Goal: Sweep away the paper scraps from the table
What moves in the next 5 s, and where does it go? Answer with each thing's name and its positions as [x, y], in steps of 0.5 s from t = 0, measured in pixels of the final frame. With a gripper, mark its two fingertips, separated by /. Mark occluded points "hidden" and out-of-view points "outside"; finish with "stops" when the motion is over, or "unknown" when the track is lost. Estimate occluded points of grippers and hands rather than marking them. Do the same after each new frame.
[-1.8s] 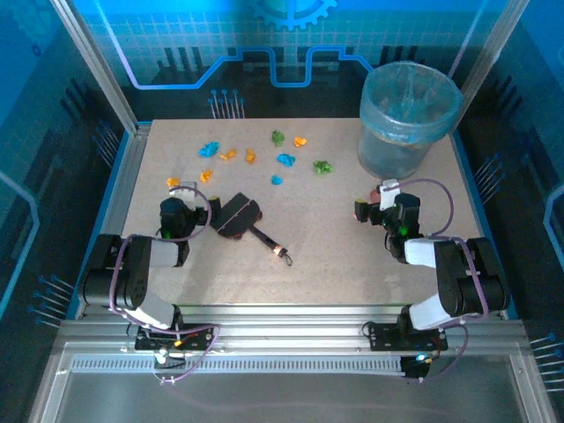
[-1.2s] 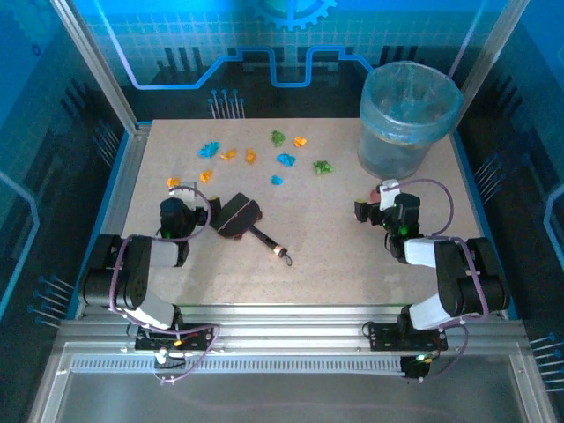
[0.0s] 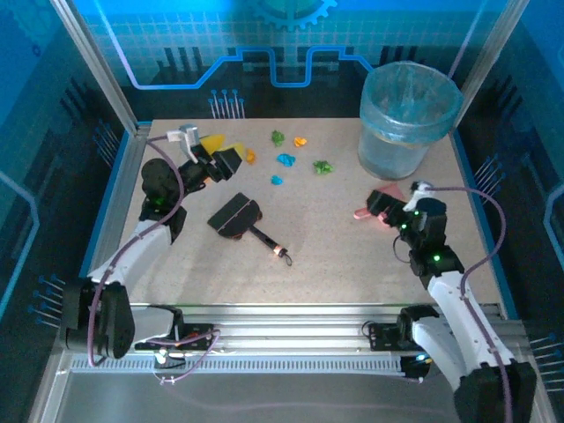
black hand brush: [244, 224] [244, 224] [244, 224] [244, 224] [244, 224] [244, 224] [244, 224] [244, 224] [244, 224] [244, 224] [260, 219]
robot's left gripper: [223, 139]/[241, 146] [201, 151]/[210, 139] [192, 170]/[215, 155] [167, 207]/[188, 184] [205, 216]/[228, 196] [237, 230]/[257, 213] [239, 246]/[257, 229] [247, 255]/[262, 237] [254, 252]/[266, 237] [258, 247]/[268, 235] [270, 238]/[276, 234]
robot's right gripper: [375, 193]/[401, 203] [307, 212]/[336, 203] [289, 215]/[316, 205] [290, 219]/[316, 214] [298, 215]/[324, 216] [301, 216]/[326, 218] [276, 243]/[295, 237] [293, 260]/[311, 255] [304, 246]/[322, 243] [306, 243]/[324, 241] [312, 238]/[330, 239]

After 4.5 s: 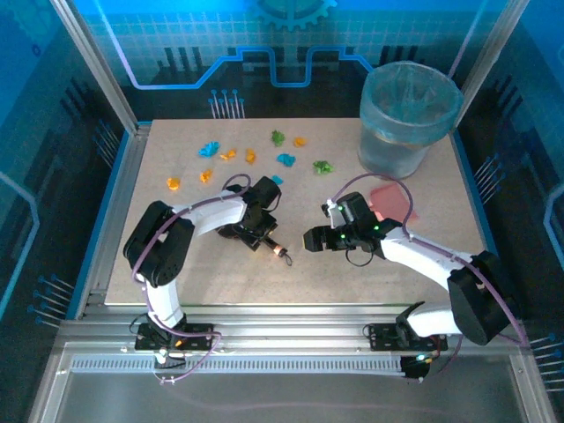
black hand brush: [244, 224] [260, 219] [283, 216] [283, 216] [283, 216] [284, 216] [285, 217] [287, 209] [301, 193] [323, 202] [332, 207]
robot's left gripper: [258, 247]/[268, 235] [270, 237]/[276, 234] [287, 239]/[298, 237] [264, 232]/[290, 225] [223, 235]/[248, 219] [216, 231]/[240, 215] [217, 227]/[241, 213] [227, 224]/[249, 215] [265, 234]/[287, 246] [286, 232]/[308, 255] [303, 222]/[320, 247]
robot's right gripper: [306, 243]/[324, 241] [312, 237]/[331, 239] [320, 231]/[340, 237] [310, 217]/[328, 223] [281, 229]/[295, 228] [284, 228]/[297, 226] [286, 232]/[294, 230] [290, 234]/[295, 234] [298, 207]/[303, 210] [318, 217]/[323, 220] [321, 219]/[326, 222]

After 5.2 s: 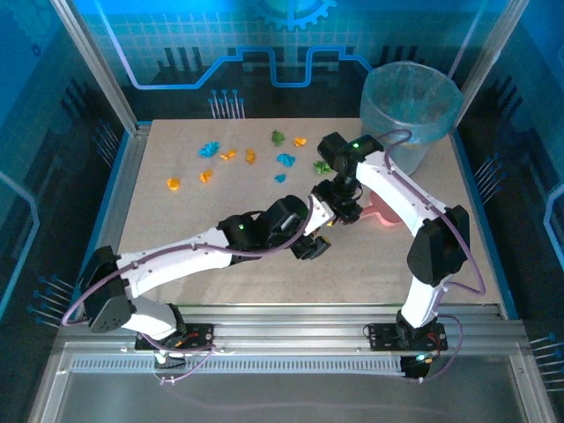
black hand brush: [332, 207] [337, 208] [332, 207] [313, 202] [281, 201] [262, 214] [257, 222] [254, 220] [253, 218] [246, 208] [232, 189]
pink dustpan: [389, 205] [389, 205] [389, 205] [389, 205] [389, 205] [389, 205] [389, 205] [389, 205] [389, 205] [370, 206] [322, 207]
robot's left gripper: [311, 220]/[325, 241] [312, 222]/[317, 230] [309, 221]/[315, 229] [293, 222]/[300, 228] [251, 211]/[260, 211] [247, 235]/[255, 234] [236, 240]/[244, 238] [235, 239]/[243, 237] [233, 233]/[242, 233] [232, 231]/[240, 230] [224, 216]/[233, 214]
robot's right gripper: [320, 219]/[325, 223] [323, 217]/[327, 220] [320, 216]/[325, 220] [309, 200]/[331, 222] [366, 198]/[389, 222] [359, 217]/[381, 240] [347, 211]/[365, 230] [352, 205]/[368, 221] [354, 207]/[366, 220] [360, 220]/[366, 225] [340, 218]/[348, 219]

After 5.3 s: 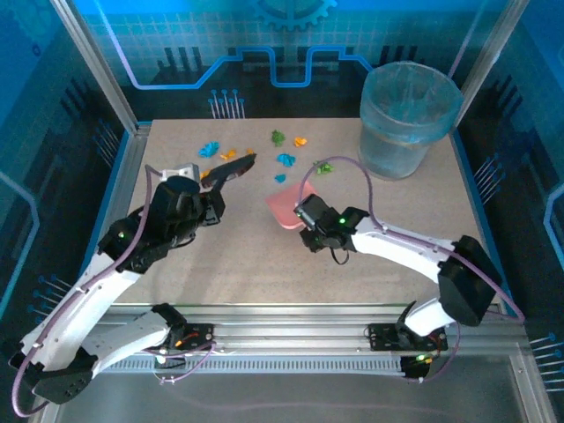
black hand brush: [223, 178] [223, 184] [223, 189] [230, 193] [236, 195] [236, 194] [235, 194] [235, 194] [233, 188] [230, 179] [226, 170]
pink dustpan: [293, 207] [283, 216] [272, 225] [270, 226] [270, 226] [270, 226] [270, 226] [270, 226] [271, 222] [273, 215] [275, 208]
robot's left gripper: [210, 200]/[219, 198] [204, 202]/[214, 200] [209, 207]/[218, 204] [219, 209]/[228, 206] [222, 210]/[231, 207] [221, 210]/[229, 207] [220, 210]/[229, 207] [220, 210]/[229, 207] [220, 210]/[229, 207] [220, 210]/[229, 207] [214, 192]/[223, 189]
robot's right gripper: [311, 237]/[318, 233] [290, 247]/[297, 240] [285, 252]/[300, 237] [297, 270]/[311, 252] [285, 260]/[297, 243] [281, 251]/[292, 236] [281, 245]/[291, 233] [283, 247]/[293, 235] [286, 249]/[295, 238] [288, 243]/[292, 237] [295, 226]/[300, 221]

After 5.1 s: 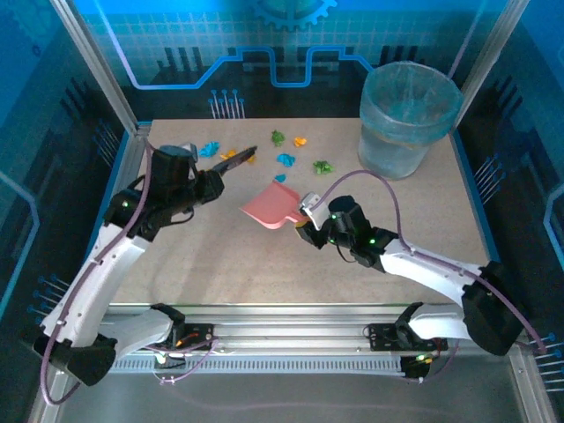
black hand brush: [226, 168] [195, 145] [197, 132] [215, 137] [233, 151] [242, 175] [245, 179] [248, 181] [251, 184] [254, 195] [243, 192]
pink dustpan: [275, 207] [268, 205] [264, 218] [265, 218] [267, 215] [270, 213] [270, 213] [270, 212] [270, 212] [270, 212] [275, 203]
large blue paper scrap: [209, 149] [209, 149] [210, 150] [217, 154] [236, 168] [248, 189] [254, 198] [255, 199] [256, 201] [263, 214] [271, 211]
orange paper scrap: [228, 154] [228, 154] [229, 155] [232, 157] [251, 169] [260, 179] [260, 186] [262, 188] [266, 191] [271, 203] [282, 200]
orange paper scrap: [250, 156] [250, 156] [250, 156] [250, 156] [255, 160] [260, 162] stops
robot's left gripper: [209, 185]/[218, 181] [182, 157]/[191, 152] [192, 130]/[200, 126] [208, 138]/[216, 133] [221, 153]/[228, 148] [227, 179]/[234, 174] [229, 190]/[236, 185] [233, 165]/[240, 160] [237, 189]/[244, 184] [235, 205]/[242, 199] [231, 188]/[238, 182]
robot's right gripper: [298, 225]/[303, 219] [287, 218]/[292, 212] [282, 232]/[287, 227] [283, 232]/[288, 227] [284, 230]/[289, 225] stops

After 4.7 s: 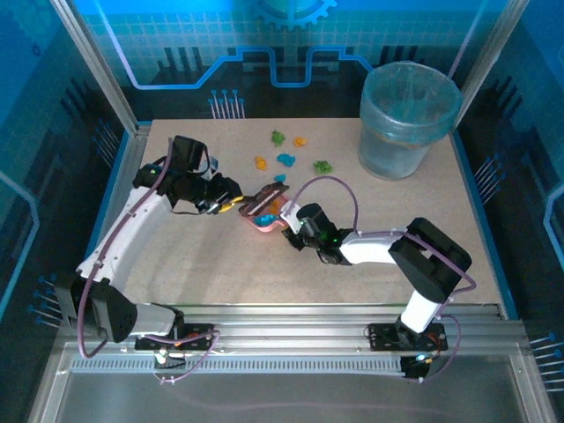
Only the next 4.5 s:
black hand brush: [256, 199] [235, 188] [214, 176] [218, 179] [240, 192] [251, 195] [251, 192] [250, 190] stops
pink dustpan: [270, 212] [279, 197] [288, 182] [317, 151] [359, 111] [388, 90] [402, 87] [408, 88] [412, 89] [426, 87]
large blue paper scrap: [265, 219] [274, 205] [284, 190] [312, 157] [354, 112] hidden hidden hidden hidden hidden
orange paper scrap: [273, 208] [287, 194] [301, 180] [333, 152] [376, 115] hidden hidden hidden hidden hidden
robot's left gripper: [234, 203]/[241, 198] [222, 181]/[228, 175] [190, 188]/[197, 183] [200, 204]/[207, 200] [222, 216]/[229, 214] [234, 222]/[241, 221] [232, 221]/[239, 220] stops
robot's right gripper: [286, 228]/[291, 223] [285, 225]/[290, 220] [300, 213]/[306, 208] [337, 189]/[345, 185] [374, 140]/[384, 139] [394, 105]/[403, 108] [412, 97]/[417, 103] [413, 96]/[415, 105] [417, 94]/[417, 103] [434, 91]/[434, 101]

